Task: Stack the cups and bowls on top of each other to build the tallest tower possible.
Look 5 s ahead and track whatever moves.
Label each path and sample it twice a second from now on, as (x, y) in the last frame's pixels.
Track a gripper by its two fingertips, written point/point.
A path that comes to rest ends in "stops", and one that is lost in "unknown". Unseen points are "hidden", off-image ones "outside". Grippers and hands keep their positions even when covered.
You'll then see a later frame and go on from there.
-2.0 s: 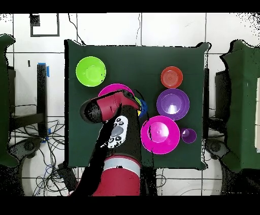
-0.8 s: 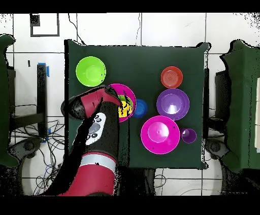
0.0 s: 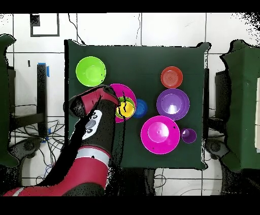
yellow cup: (126, 110) (125, 106) (120, 104) (119, 104) (121, 104) (124, 103) (130, 102) (129, 101) (122, 102) (119, 101) (121, 101)
small green bowl: (124, 107) (123, 105) (118, 104) (117, 103) (119, 103) (122, 103) (125, 103) (125, 102) (120, 103) stops
gripper: (117, 106)/(118, 106) (116, 104)/(117, 104) (111, 102)/(111, 102) (110, 102)/(111, 102) (112, 101)/(113, 101) (112, 100)/(116, 101) (112, 101)/(118, 102) (111, 101)/(118, 102) (107, 102)/(113, 103) stops

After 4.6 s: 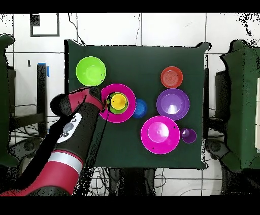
gripper: (105, 102)/(112, 104) (107, 103)/(113, 104) (108, 106)/(114, 108) (109, 107)/(115, 109) (109, 105)/(116, 108) (109, 106)/(116, 108) (110, 108)/(116, 111) (110, 113)/(117, 116) (110, 116)/(117, 118) (111, 118)/(117, 121) (112, 120)/(119, 123)

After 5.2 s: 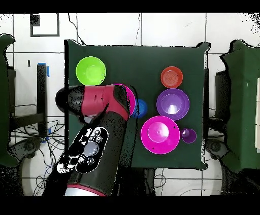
gripper: (114, 118)/(121, 122) (123, 107)/(125, 108) (127, 96)/(127, 96) (122, 88)/(122, 88) (116, 84)/(116, 84) (121, 84)/(121, 84) (126, 85)/(126, 85) (124, 86)/(124, 86) (121, 97)/(121, 97) (121, 99)/(121, 99) (120, 95)/(120, 95)

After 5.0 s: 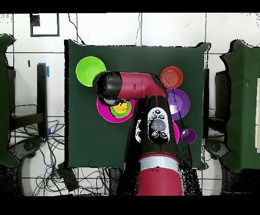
gripper: (120, 95)/(120, 95) (120, 100)/(120, 100) (120, 101)/(120, 101) (119, 105)/(119, 105) (119, 105)/(119, 105) (119, 105)/(119, 105) (119, 106)/(119, 106) (121, 108)/(121, 108) (123, 109)/(123, 109) (123, 117)/(123, 117) (121, 118)/(121, 118)

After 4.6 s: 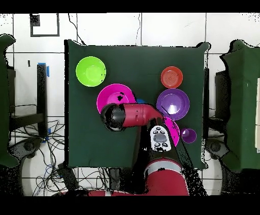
gripper: (123, 118)/(123, 118) (121, 118)/(121, 118) (120, 117)/(120, 117) (121, 113)/(121, 113) (120, 113)/(120, 113) (120, 112)/(120, 112) (120, 110)/(120, 110) (120, 109)/(120, 109) (120, 109)/(120, 109) (119, 110)/(119, 110) (117, 110)/(117, 110)

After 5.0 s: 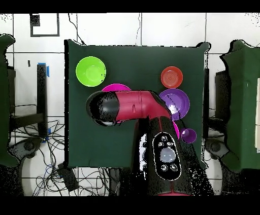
purple bowl: (173, 104) (173, 104) (173, 104) (173, 104) (173, 104) (173, 104) (172, 104) (169, 94) (169, 91) (173, 100) (173, 100)
red bowl: (172, 77) (172, 77) (172, 77) (172, 77) (172, 77) (172, 77) (172, 76) (174, 70) stops
gripper: (117, 110)/(117, 110) (133, 107)/(133, 107) (165, 110)/(165, 110) (163, 112)/(171, 114) (154, 102)/(162, 103) (153, 95)/(161, 95) (159, 87)/(166, 87) (158, 79)/(165, 80) (155, 79)/(163, 80) (158, 79)/(166, 79) (161, 73)/(169, 73)

